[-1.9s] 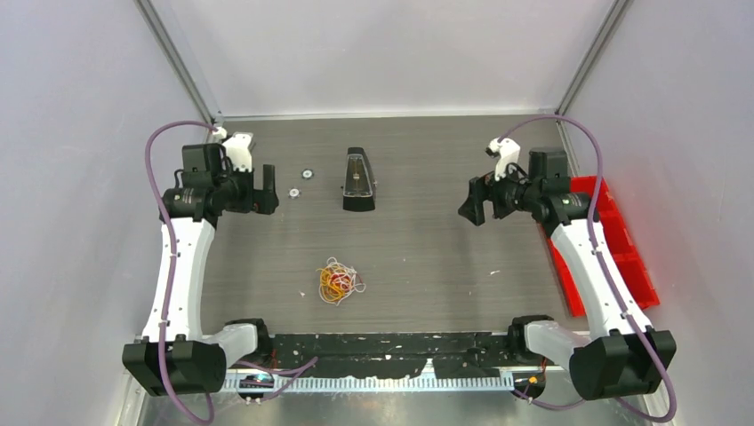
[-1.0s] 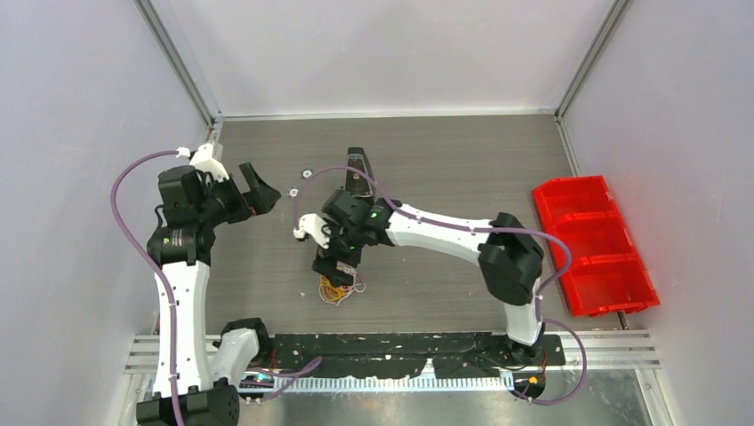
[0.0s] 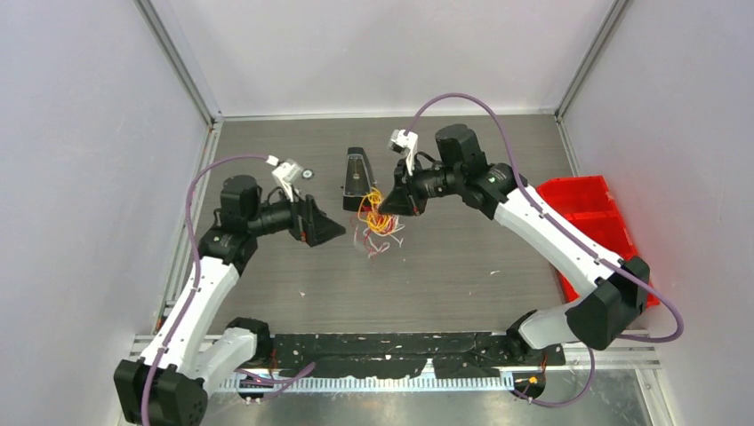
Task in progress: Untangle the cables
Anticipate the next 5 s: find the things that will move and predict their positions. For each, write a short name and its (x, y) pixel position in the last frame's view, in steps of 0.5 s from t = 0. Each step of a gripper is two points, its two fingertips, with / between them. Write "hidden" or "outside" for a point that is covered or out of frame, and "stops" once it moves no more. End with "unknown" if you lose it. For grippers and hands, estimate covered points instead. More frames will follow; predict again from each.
yellow cable: (376, 213) (380, 230) (407, 216) (408, 209) (390, 209) (378, 207) (351, 215) (323, 223) (304, 229) (351, 242) (365, 231)
yellow cable: (377, 215) (382, 233) (408, 218) (409, 212) (391, 211) (379, 210) (351, 215) (321, 221) (300, 225) (345, 238) (362, 227)
red cable: (373, 228) (379, 243) (387, 221) (388, 216) (384, 222) (383, 228) (382, 224) (380, 219) (381, 219) (396, 244) (397, 243)
red cable: (377, 229) (383, 246) (408, 230) (411, 225) (395, 228) (385, 231) (410, 229) (436, 225) (450, 227) (412, 253) (412, 253)
white cable: (378, 237) (383, 255) (412, 239) (414, 232) (397, 233) (389, 236) (414, 230) (439, 223) (453, 223) (426, 243) (425, 241)
robot's left gripper: (326, 214)/(344, 227) (370, 218)/(379, 227) (354, 210)/(354, 210) (348, 216)/(358, 223) (385, 231)/(387, 233) (380, 219)/(380, 219) (332, 217)/(333, 217) (314, 232)/(314, 233) (285, 223)/(286, 223) (342, 237)/(343, 237) (358, 229)/(359, 229)
robot's right gripper: (380, 210)/(380, 209) (379, 225)/(379, 224) (404, 208)/(405, 207) (414, 211)/(415, 210) (385, 223)/(387, 218) (391, 221)/(393, 217) (444, 203)/(445, 203) (456, 209)/(456, 208) (466, 213)/(466, 212) (416, 230)/(430, 214) (387, 243)/(396, 227)

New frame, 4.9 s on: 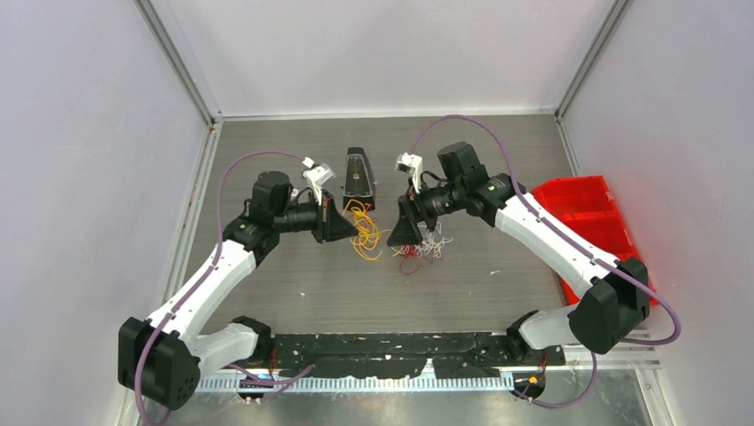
yellow cable: (365, 232) (362, 225) (371, 249) (385, 253) (389, 251) (391, 238) (402, 233) (409, 224) (469, 190) (551, 207) (602, 247)
yellow cable: (363, 227) (357, 223) (366, 238) (380, 245) stops
robot's left gripper: (358, 230)/(358, 230) (350, 225)/(350, 226) (363, 241)/(363, 242) (377, 242)/(377, 242) (376, 235)/(378, 239) (356, 228)/(369, 235) (362, 225)/(376, 231) (371, 225)/(384, 230) (358, 223)/(379, 233) (349, 219)/(373, 235) (348, 223)/(371, 239)
robot's right gripper: (389, 242)/(397, 225) (404, 228)/(405, 227) (407, 230)/(415, 211) (378, 226)/(383, 208) (384, 217)/(384, 217) (394, 227)/(395, 227) (412, 217)/(412, 217) (418, 207)/(418, 207) (473, 159)/(473, 159) (588, 170)/(589, 169) (634, 229)/(634, 229)

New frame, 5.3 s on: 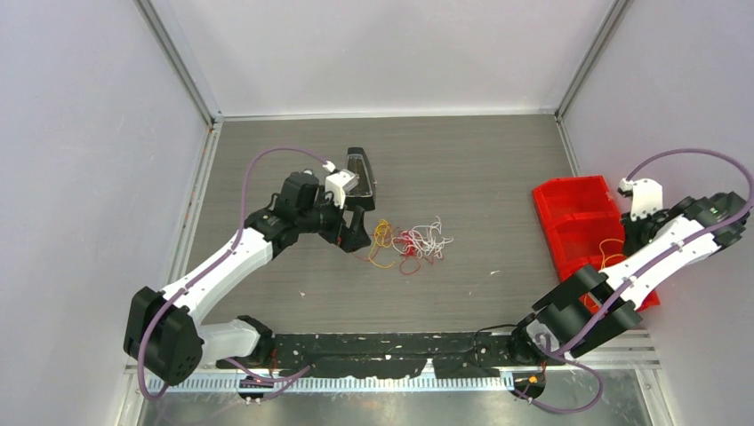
yellow cable: (608, 268) hidden hidden hidden hidden hidden (611, 287) (611, 287) hidden hidden hidden
yellow cable: (383, 244) (383, 244) (383, 244) (383, 244) (382, 246) (382, 248) (382, 239) (382, 215) (384, 210) (408, 198) (438, 178)
robot's left gripper: (347, 224)/(371, 241) (347, 224)/(370, 241) (347, 224)/(371, 241) (344, 228)/(362, 234) (335, 231)/(351, 233) (333, 230)/(349, 231) (332, 229)/(349, 231) (333, 206)/(351, 217) (355, 211)/(365, 240) (372, 228)/(378, 244) (349, 237)/(349, 238)
robot's right gripper: (625, 252)/(625, 251) (617, 276)/(621, 275) (617, 263)/(647, 249) (467, 216)/(480, 202) (379, 208)/(390, 194) (377, 225)/(385, 216) (384, 227)/(385, 226) (382, 196)/(382, 195) (384, 192)/(384, 191) (386, 191)/(386, 190) (449, 162)/(449, 162)

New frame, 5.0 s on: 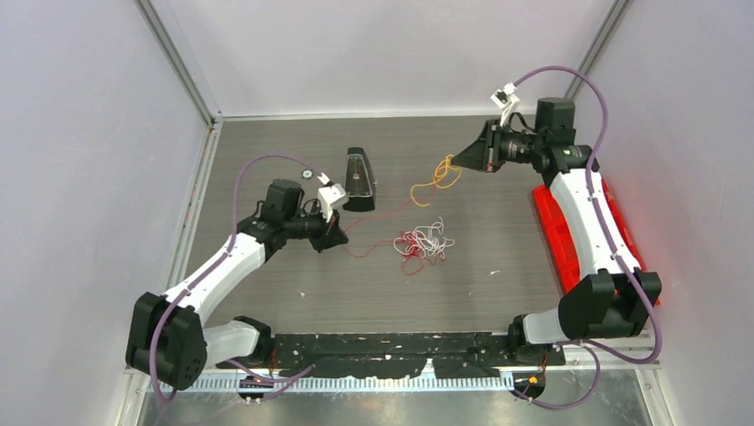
yellow cable: (439, 178) (468, 176) (529, 168) (562, 212) hidden hidden hidden (600, 288) stops
red cable: (381, 233) (367, 239) (368, 244) (377, 247) (377, 247) (377, 247) (377, 247) (377, 247) (376, 248) (374, 248) (335, 210)
robot's left gripper: (347, 238)/(347, 239) (322, 244)/(323, 245) (318, 245)/(321, 249) (318, 231)/(335, 254) (322, 227)/(339, 251) (322, 225)/(340, 250) (323, 225)/(341, 250) (342, 234)/(357, 261) (347, 242)/(361, 269) (336, 251)/(337, 252) (271, 181)/(272, 182)
robot's right gripper: (451, 162)/(452, 161) (487, 156)/(487, 156) (550, 138)/(551, 138) (588, 207)/(589, 206) (625, 257)/(626, 257) (618, 270)/(619, 269) (608, 278)/(627, 262) (512, 236)/(530, 211) (421, 237)/(437, 218) (416, 247)/(427, 232) (423, 247)/(432, 234)

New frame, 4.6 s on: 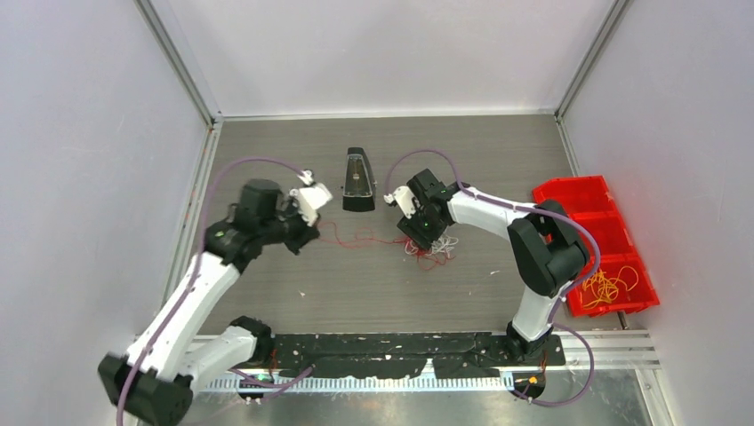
red cable: (366, 239) (322, 198) (274, 155) (302, 193) (330, 233) (351, 262) (351, 268) (351, 269) (347, 253) (337, 243) (313, 245)
red cable: (428, 254) (422, 253) (422, 254) (425, 252) (428, 249) (424, 244) (417, 237) (416, 237) (436, 230) (452, 231) (459, 241)
white cable: (432, 245) (434, 245) (434, 245) (433, 244) (432, 243) (428, 240) (422, 235) (422, 234) (440, 228) (454, 228) (460, 235)
robot's left gripper: (319, 232)/(320, 233) (262, 170)/(263, 170) (190, 96)/(192, 97) (43, 50)/(45, 50) (247, 133)/(248, 134) (298, 224)/(315, 254) (354, 219)/(363, 252) (390, 216)/(394, 249) (388, 232)/(388, 232) (318, 213)/(318, 213) (276, 197)/(277, 197)
robot's right gripper: (421, 248)/(430, 235) (423, 247)/(432, 234) (423, 248)/(433, 233) (427, 247)/(438, 230) (437, 241)/(438, 240) (430, 239)/(431, 238) (423, 231)/(424, 230) (418, 231)/(419, 230) (426, 225)/(427, 223) (458, 227)/(459, 226) (469, 237)/(470, 235)

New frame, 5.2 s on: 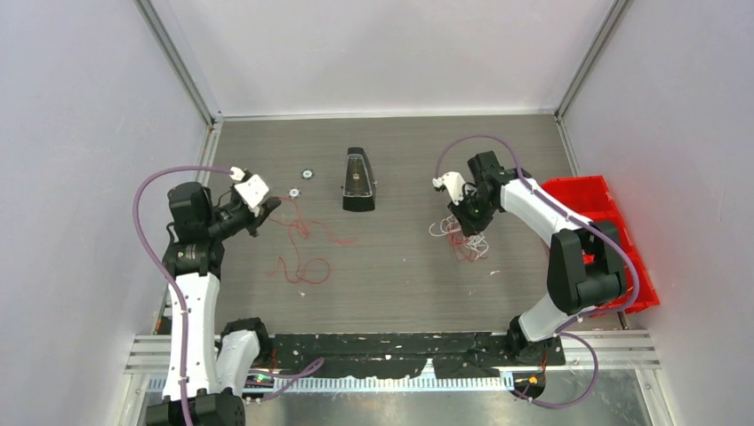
red cable: (304, 247) (303, 266) (307, 273) (303, 259) (362, 253) (375, 252) (376, 255) (380, 247) (398, 224) (462, 186) (544, 156)
red cable: (461, 242) (441, 245) stops
white cable: (462, 237) (447, 235) stops
robot's left gripper: (280, 200)/(280, 200) (286, 243)/(287, 244) (296, 255)/(300, 287) (301, 255)/(302, 256) (349, 241)/(349, 242) (374, 243)/(373, 244) (382, 251)/(381, 252) (370, 244)/(370, 245) (369, 218)/(370, 222) (358, 208)/(373, 244) (354, 216)/(369, 250)
robot's right gripper: (465, 235)/(466, 233) (439, 233)/(452, 216) (430, 224)/(445, 206) (426, 223)/(443, 203) (423, 220)/(434, 191) (391, 255)/(391, 217) (374, 261)/(374, 226) (380, 239)/(380, 239) (411, 221)/(411, 220) (485, 167)/(485, 166) (573, 148)/(574, 148)

